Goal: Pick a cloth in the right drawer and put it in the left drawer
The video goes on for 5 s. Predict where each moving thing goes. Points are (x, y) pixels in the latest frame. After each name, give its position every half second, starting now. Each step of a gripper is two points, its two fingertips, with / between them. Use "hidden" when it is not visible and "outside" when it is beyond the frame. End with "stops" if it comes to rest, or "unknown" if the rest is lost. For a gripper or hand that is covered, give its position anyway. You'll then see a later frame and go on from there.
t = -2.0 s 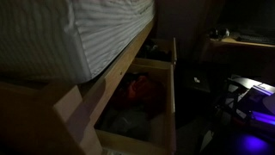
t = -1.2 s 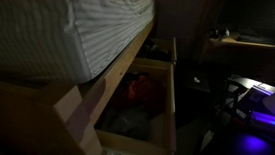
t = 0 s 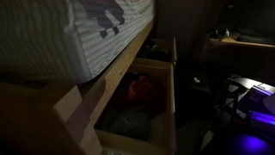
robot gripper: outside (208, 17)/(212, 18) (197, 22)/(201, 23) (197, 24)/(201, 25) (198, 31)/(202, 31) (189, 37)/(193, 37) (180, 43)/(183, 42) (176, 42)/(180, 42) (171, 41)/(175, 41) (168, 43)/(172, 42) (165, 43)/(168, 43)

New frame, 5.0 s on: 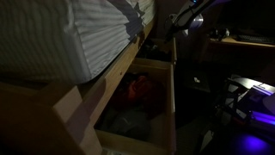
black cloth: (162, 56) (162, 56) (162, 56) (162, 56) (162, 56) (162, 56) (162, 56) (162, 56) (162, 55) (161, 53) (160, 46)
robot gripper: (165, 43)/(168, 43) (164, 48)/(168, 48) (164, 53)/(168, 52) (161, 53)/(165, 52) (159, 54)/(163, 54) (159, 55)/(163, 55) (158, 58)/(162, 58) (159, 58)/(160, 58) (160, 55)/(161, 55) (162, 48)/(163, 48) (166, 38)/(167, 39)

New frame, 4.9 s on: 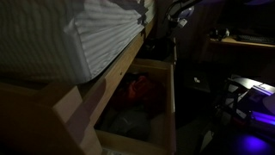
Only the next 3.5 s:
black cloth: (160, 49) (159, 38) (159, 27) (158, 17) (158, 28) (159, 52) (152, 64) (146, 83)
robot gripper: (166, 38)/(167, 39) outside outside outside outside (161, 31)/(162, 31) (153, 39)/(155, 40) (150, 45)/(157, 48)

